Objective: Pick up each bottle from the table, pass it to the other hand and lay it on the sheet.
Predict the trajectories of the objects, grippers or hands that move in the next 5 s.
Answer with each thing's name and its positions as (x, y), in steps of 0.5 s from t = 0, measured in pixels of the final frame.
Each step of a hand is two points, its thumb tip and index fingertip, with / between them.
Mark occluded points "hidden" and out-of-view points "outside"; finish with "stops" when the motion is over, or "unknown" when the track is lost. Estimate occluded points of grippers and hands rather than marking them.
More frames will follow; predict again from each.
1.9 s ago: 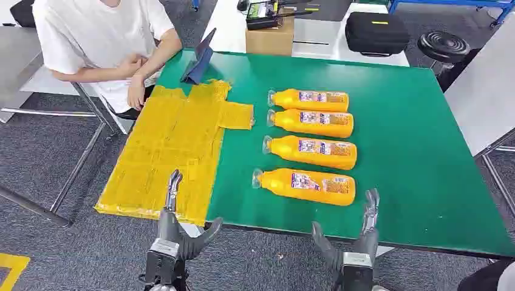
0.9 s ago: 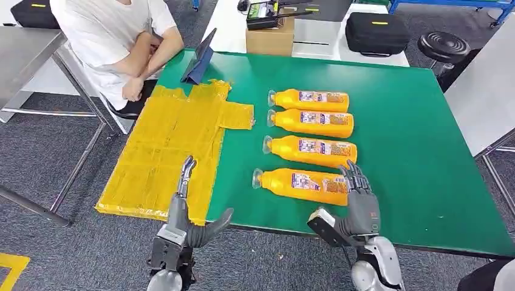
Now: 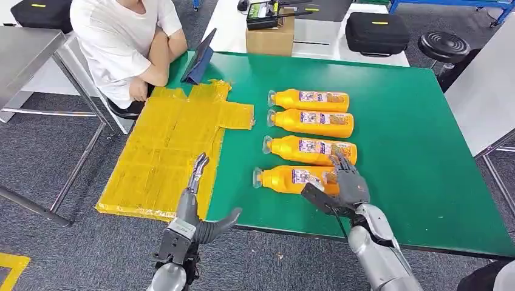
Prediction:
orange detergent bottle: (305, 180) (299, 170) (299, 165) (299, 160) (278, 165) (242, 179) (219, 186) (217, 185) (213, 182) (206, 170) (204, 164)
orange detergent bottle: (311, 151) (310, 146) (310, 147) (310, 148) (310, 149) (310, 149) (310, 149) (310, 149) (310, 150) (313, 159) (314, 175)
left robot hand: (240, 209)/(205, 154) (243, 208)/(212, 153) (239, 205)/(207, 157) (236, 202)/(202, 161) (238, 203)/(209, 161) (244, 207)/(223, 156) (246, 208)/(231, 156) (241, 207)/(228, 161) (235, 203)/(221, 164) (223, 190)/(197, 161) (214, 183)/(194, 155)
right robot hand: (320, 190)/(331, 156) (322, 191)/(319, 161) (317, 189)/(321, 159) (312, 187)/(323, 158) (292, 195)/(305, 163) (263, 210)/(272, 171) (245, 220)/(251, 173) (244, 222)/(250, 166) (252, 225)/(260, 159) (296, 235)/(311, 154) (321, 243)/(337, 151)
human hand (seated person) on the left: (160, 28)/(165, 35) (159, 30)/(164, 35) (159, 30)/(164, 35) (159, 30)/(164, 35) (159, 30)/(164, 35) (159, 30)/(164, 35) (165, 25)/(171, 31) (181, 13)/(187, 20) (208, 20)/(213, 28) (278, 103)/(273, 113) (320, 162)/(310, 174)

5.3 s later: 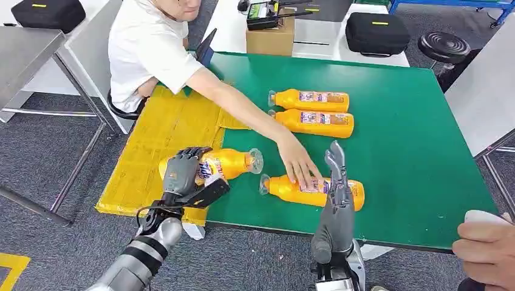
orange detergent bottle: (208, 166) (207, 166) (206, 166) (203, 165) (182, 132) (173, 107) (176, 105) stops
orange detergent bottle: (314, 192) (314, 193) (314, 193) (314, 193) (314, 193) (313, 192) (312, 187) (309, 179) (307, 177) (304, 177) (312, 166)
left robot hand: (211, 183)/(209, 149) (214, 185)/(215, 144) (218, 186)/(220, 141) (199, 164)/(190, 129) (176, 159)/(158, 124) (180, 165)/(159, 125) (198, 168)/(179, 129) (218, 177)/(204, 140) (224, 182)/(202, 140) (227, 187)/(192, 137) (250, 224)/(229, 171)
right robot hand: (320, 245)/(329, 152) (320, 247)/(326, 153) (319, 248)/(324, 155) (288, 245)/(300, 168) (290, 232)/(309, 178) (310, 221)/(329, 176) (316, 211)/(332, 170) (320, 199)/(332, 165) (318, 202)/(330, 169) (315, 209)/(327, 176) (311, 204)/(335, 171)
human hand (seated person) on the left: (320, 176)/(311, 188) (228, 135)/(223, 146) (159, 115)/(155, 126) (163, 145)/(156, 161) (146, 118)/(140, 133) (142, 90)/(133, 109) (148, 76)/(142, 92) (153, 59)/(154, 67) (154, 55)/(157, 62) (154, 55)/(157, 62) outside
human hand holding a controller: (504, 215)/(459, 230) outside outside outside outside (513, 96)/(505, 96) (513, 102)/(506, 102) (513, 115)/(507, 114) outside outside outside

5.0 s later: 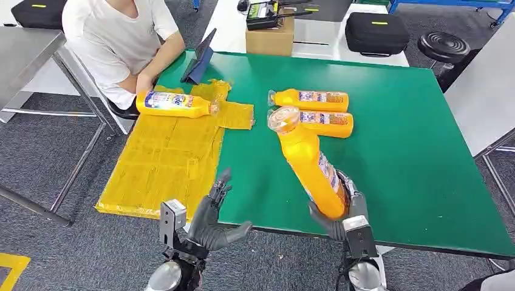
orange detergent bottle: (312, 166) (278, 175) (244, 184) (230, 190) (235, 192) (236, 190) (199, 163) (185, 152) (196, 158) (215, 166) (227, 173)
orange detergent bottle: (312, 123) (312, 123) (312, 123) (312, 123) (312, 123) (312, 123) (312, 123) (312, 123) (312, 138) (310, 164) (310, 179)
left robot hand: (250, 224)/(229, 171) (251, 215)/(232, 159) (252, 206)/(235, 147) (250, 204)/(241, 153) (249, 208)/(249, 172) (253, 201)/(243, 171) (214, 173)/(199, 146) (199, 164)/(191, 133) (208, 170)/(205, 139) (222, 179)/(220, 148) (233, 189)/(231, 151)
right robot hand: (311, 204)/(335, 171) (285, 212)/(304, 174) (260, 220)/(274, 177) (250, 225)/(262, 180) (252, 227)/(268, 178) (269, 228)/(303, 166) (343, 247)/(391, 169) (383, 257)/(439, 168) (385, 254)/(445, 166) (382, 250)/(441, 165) (382, 249)/(440, 167)
human hand (seated person) on the left: outside outside outside outside outside outside (153, 25)/(157, 36) (250, 70)/(248, 81) (308, 108)/(304, 118) (298, 120)/(296, 130) (258, 127)/(253, 140)

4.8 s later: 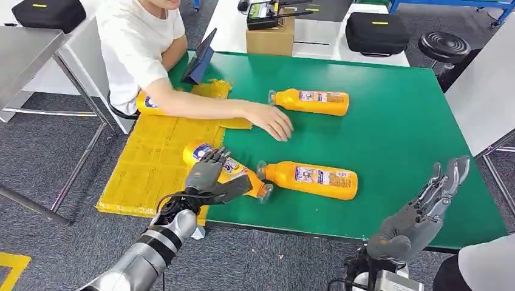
orange detergent bottle: (226, 170) (229, 176) (221, 174) (182, 141) (165, 124) (167, 123) stops
orange detergent bottle: (310, 179) (310, 179) (310, 179) (310, 179) (310, 179) (310, 179) (310, 178) (309, 174) (307, 170) (310, 170) (317, 144)
left robot hand: (230, 185)/(229, 153) (237, 196)/(234, 149) (227, 191)/(204, 131) (212, 191)/(173, 126) (209, 185)/(164, 121) (213, 174)/(168, 113) (218, 165)/(173, 107) (224, 163)/(181, 106) (229, 162)/(188, 104) (234, 165)/(196, 104) (243, 199)/(218, 145)
right robot hand: (381, 248)/(438, 165) (383, 250)/(444, 171) (383, 253)/(447, 177) (353, 233)/(396, 180) (335, 217)/(362, 177) (331, 209)/(347, 170) (327, 201)/(334, 165) (327, 196)/(332, 163) (326, 191)/(330, 161) (330, 195)/(331, 163) (317, 180)/(337, 149)
human hand (seated person) on the left: (292, 127)/(291, 137) (207, 127)/(197, 145) (192, 139)/(181, 155) (153, 120)/(150, 139) (132, 110)/(132, 129) (130, 112)/(129, 128) (130, 111)/(127, 126) (135, 104)/(132, 118) (140, 97)/(137, 109) stops
human hand holding a controller: outside outside outside outside outside outside (507, 122)/(468, 105) (489, 128)/(459, 113) (471, 134)/(450, 121) (501, 118)/(486, 107) outside

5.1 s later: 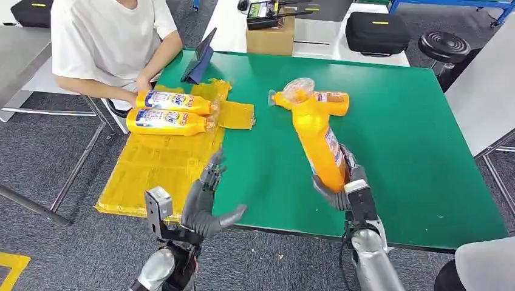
orange detergent bottle: (318, 138) (262, 160) (218, 190) (220, 189) (217, 183) (200, 158) (195, 151) (188, 156) (200, 161) (211, 161) (199, 159)
orange detergent bottle: (310, 101) (310, 101) (310, 101) (310, 114) (308, 167) (300, 179) stops
left robot hand: (245, 207)/(222, 154) (253, 232)/(237, 178) (251, 221)/(239, 154) (249, 217)/(243, 160) (243, 209)/(232, 166) (223, 180)/(187, 158) (204, 168)/(190, 134) (195, 171)/(192, 138) (201, 180)/(200, 144) (209, 184)/(205, 141) (211, 177)/(194, 127)
right robot hand: (314, 177)/(339, 145) (273, 197)/(288, 154) (249, 228)/(250, 173) (245, 230)/(246, 172) (243, 237)/(242, 168) (248, 252)/(250, 174) (275, 255)/(272, 168) (283, 252)/(274, 167) (284, 246)/(271, 167) (288, 242)/(275, 166) (292, 241)/(283, 166)
human hand (seated person) on the left: (139, 97)/(137, 109) (132, 79)/(129, 90) (228, 36)/(226, 50) (319, 101)/(312, 113) (320, 155)/(310, 167) (315, 167)/(305, 180) (229, 79)/(222, 93) (147, 51)/(148, 60) (132, 77)/(134, 88) (136, 93)/(135, 108) (143, 117)/(140, 132)
human hand holding a controller: outside outside outside outside outside outside outside (513, 276)/(507, 258) (507, 279)/(494, 262) (501, 282)/(480, 266) outside

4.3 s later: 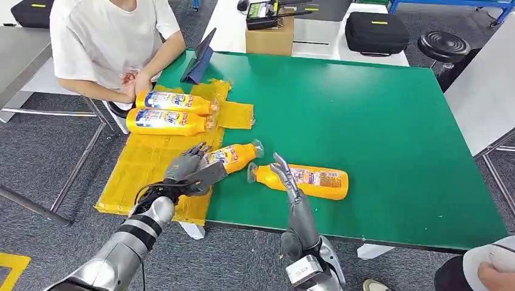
orange detergent bottle: (216, 162) (204, 159) (192, 157) (179, 152) (164, 143) (161, 141) stops
orange detergent bottle: (299, 180) (299, 180) (299, 180) (299, 180) (299, 180) (299, 180) (299, 178) (299, 177) (293, 176) (294, 171) (294, 169)
left robot hand: (208, 187)/(209, 146) (211, 180)/(199, 133) (213, 172)/(188, 119) (203, 167)/(169, 113) (174, 165)/(138, 117) (183, 161)/(151, 116) (195, 154)/(166, 111) (201, 152)/(174, 110) (206, 151)/(180, 109) (210, 154)/(187, 110) (215, 155)/(191, 113)
right robot hand: (286, 242)/(272, 166) (290, 241)/(280, 166) (295, 240)/(288, 167) (304, 233)/(306, 168) (319, 218)/(337, 171) (328, 199)/(343, 162) (323, 191)/(334, 158) (324, 199)/(331, 158) (317, 199)/(317, 156) (317, 195)/(316, 161) (314, 195)/(317, 162)
human hand (seated person) on the left: (133, 84)/(134, 98) (140, 108)/(138, 122) (147, 132)/(143, 147) (143, 140)/(139, 156) (123, 125)/(122, 141) (117, 137)/(112, 156) (133, 125)/(125, 141) (132, 124)/(125, 139) (133, 121)/(126, 136) (138, 108)/(130, 123) (136, 106)/(129, 123)
human hand holding a controller: (501, 282)/(480, 266) outside outside outside (509, 117)/(474, 101) (497, 130)/(462, 112) (472, 154)/(437, 135) (473, 156)/(435, 140) (466, 157)/(438, 143) (453, 158)/(429, 145) (468, 137)/(441, 134)

